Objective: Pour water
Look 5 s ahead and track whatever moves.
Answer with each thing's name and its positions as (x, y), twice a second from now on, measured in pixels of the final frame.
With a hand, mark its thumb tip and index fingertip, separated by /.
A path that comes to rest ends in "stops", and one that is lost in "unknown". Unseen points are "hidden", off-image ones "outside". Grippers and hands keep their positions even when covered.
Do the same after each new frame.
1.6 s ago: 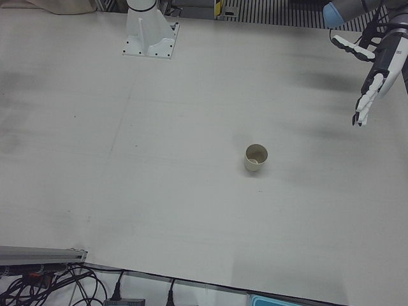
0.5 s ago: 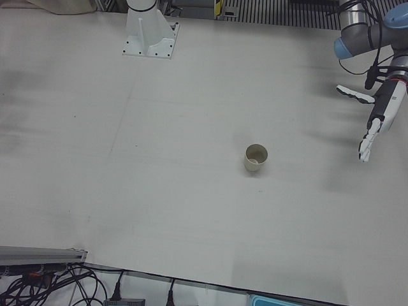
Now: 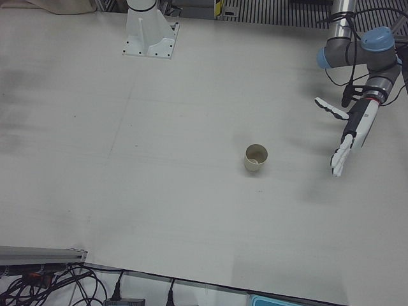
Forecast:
beige cup: (256, 157) (256, 157) (256, 157) (256, 157) (256, 157) (256, 157) (256, 157) (256, 157) (249, 156) stops
right robot hand: (316, 99)/(333, 166) (304, 108)/(322, 170) (291, 115)/(309, 174) (277, 115)/(285, 170) (271, 121)/(277, 172) (264, 126)/(269, 175) (258, 132)/(261, 178) (252, 138)/(253, 181) (244, 138)/(242, 182) (240, 139)/(239, 175) (238, 141)/(239, 164)

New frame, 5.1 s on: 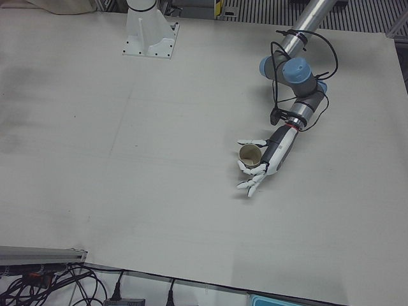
beige cup: (250, 157) (247, 150) (247, 146) (251, 143) (256, 140) (268, 136) (265, 130) (255, 123) (214, 116) (151, 110) (177, 114)
right robot hand: (238, 142)/(239, 162) (234, 138)/(235, 155) (235, 135)/(236, 151) (238, 133)/(240, 147) (244, 130)/(246, 144) (255, 126)/(259, 140) (252, 120)/(255, 133) (243, 112)/(243, 126) (204, 105)/(199, 118) (146, 98)/(133, 110) (170, 102)/(160, 115)

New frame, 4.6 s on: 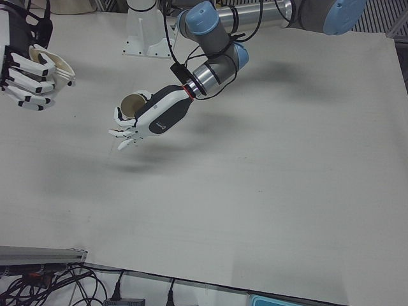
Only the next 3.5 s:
beige cup: (135, 108) (191, 116) (247, 124) (303, 133) (319, 132) (334, 132) (324, 137) (314, 141)
right robot hand: (131, 96)/(117, 108) (183, 104)/(176, 117) (236, 112)/(234, 125) (289, 120)/(293, 134) (304, 121)/(310, 133) (318, 122)/(326, 131) (309, 128)/(314, 138) (301, 133)/(302, 144)

